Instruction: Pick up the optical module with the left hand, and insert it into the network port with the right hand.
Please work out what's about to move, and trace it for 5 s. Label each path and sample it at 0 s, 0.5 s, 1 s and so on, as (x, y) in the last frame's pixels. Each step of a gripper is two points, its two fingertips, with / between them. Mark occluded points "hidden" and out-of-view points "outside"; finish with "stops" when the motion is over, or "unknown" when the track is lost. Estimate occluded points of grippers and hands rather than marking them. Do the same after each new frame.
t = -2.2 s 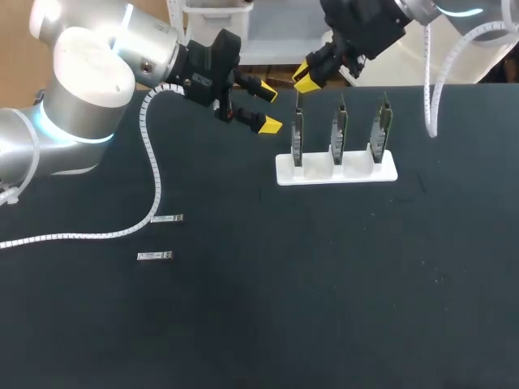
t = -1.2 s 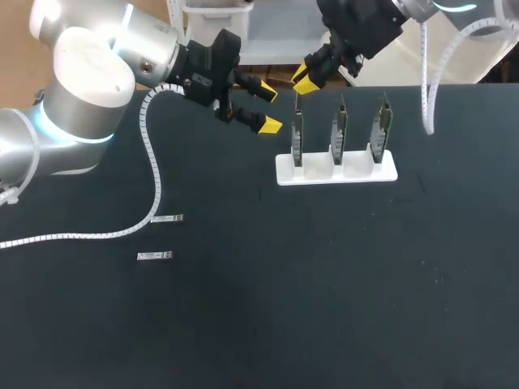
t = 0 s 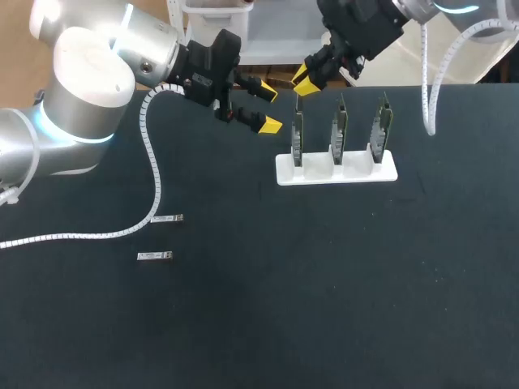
silver optical module: (300, 93) (300, 93) (300, 92) (300, 92) (300, 92) (300, 93) (300, 96) (299, 102) (298, 112) (298, 116) (298, 116)
robot's right gripper: (298, 90)/(297, 84) (298, 90)/(297, 85) (298, 88)/(297, 83) (297, 89)/(296, 84) (299, 88)/(298, 82) (298, 90)/(297, 84) (298, 93)/(297, 88) (298, 97)/(296, 90) (302, 104)/(297, 75) (330, 93)/(321, 69) (318, 91)/(316, 84)

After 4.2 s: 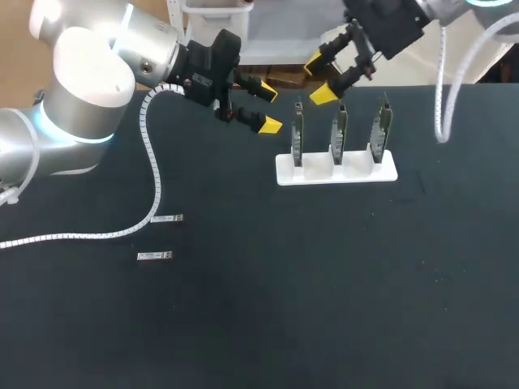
robot's right gripper: (314, 98)/(309, 71) (328, 88)/(321, 71) (311, 91)/(311, 90) (305, 90)/(305, 90) (302, 93)/(302, 92) (297, 95)/(297, 95) (296, 98)/(296, 98) (295, 101)/(295, 101) (294, 100)/(294, 100) (295, 88)/(295, 88) (327, 84)/(327, 84)

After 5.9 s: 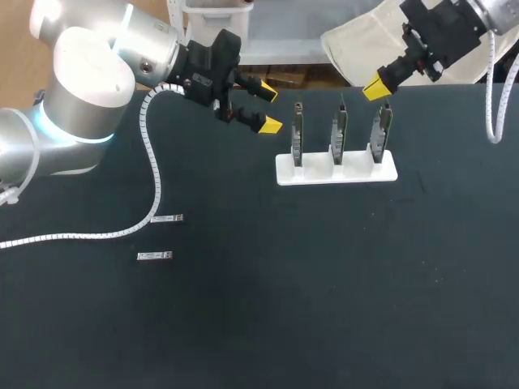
robot's left gripper: (274, 98)/(278, 127) (274, 98)/(278, 127) (274, 98)/(278, 127) (274, 98)/(278, 127) (273, 90)/(277, 121) (242, 82)/(236, 121) (173, 118)/(176, 155) (165, 129)/(172, 170) (177, 148)/(176, 193) (162, 180)/(163, 222) (151, 199)/(152, 239)
robot's right gripper: (367, 95)/(367, 95) (362, 96)/(361, 95) (359, 95)/(358, 95) (361, 104)/(356, 90) (364, 110)/(354, 85) stops

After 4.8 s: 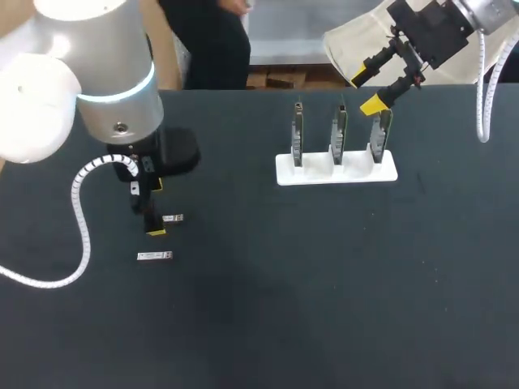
silver optical module: (167, 219) (167, 219) (167, 219) (167, 219) (167, 219) (167, 219) (167, 219) (166, 223) (174, 205) (183, 162) (187, 123)
robot's left gripper: (156, 190)/(159, 230) (147, 204)/(148, 243) (148, 203)/(148, 241) (155, 202)/(156, 238) (157, 207)/(157, 243) (156, 210)/(156, 245) (151, 216)/(153, 242) (148, 229)/(148, 234) (156, 221)/(157, 226) (177, 159)/(178, 164) (177, 136)/(177, 141)

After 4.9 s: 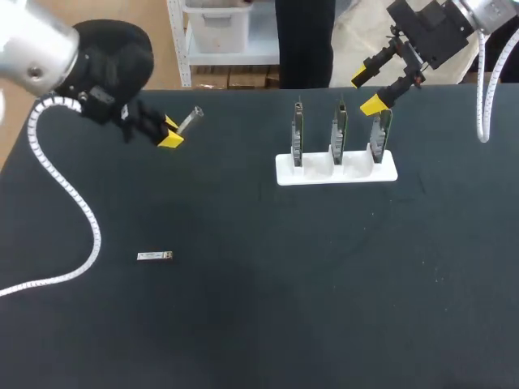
silver optical module: (188, 122) (185, 123) (239, 70) (267, 55) (295, 39) (321, 27) (341, 35) (354, 42) (357, 56) (353, 66) (350, 71)
robot's left gripper: (177, 136)/(178, 141) (176, 138)/(177, 143) (237, 82)/(237, 88) (281, 59)/(281, 65) (285, 51)/(285, 57) (323, 38)/(323, 44) (340, 49)/(340, 55) (352, 58)/(352, 63) (357, 73)/(356, 78) (351, 84)/(351, 89) (347, 87)/(347, 91)

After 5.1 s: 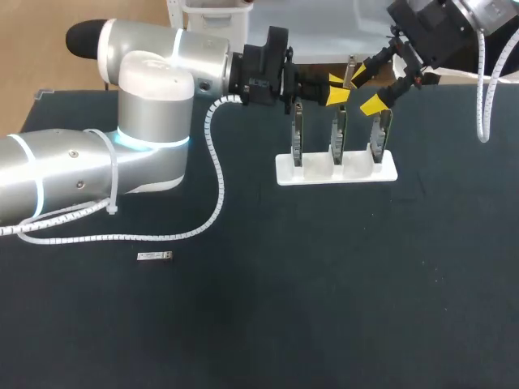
robot's right gripper: (364, 110)/(354, 85) (364, 110)/(354, 85) (364, 110)/(354, 85) (364, 110)/(354, 85) (367, 107)/(357, 82) (373, 92)/(363, 65) (370, 90)/(359, 62) (365, 87)/(353, 58) (354, 85)/(344, 56) (352, 82)/(342, 54) (348, 73)/(345, 64)

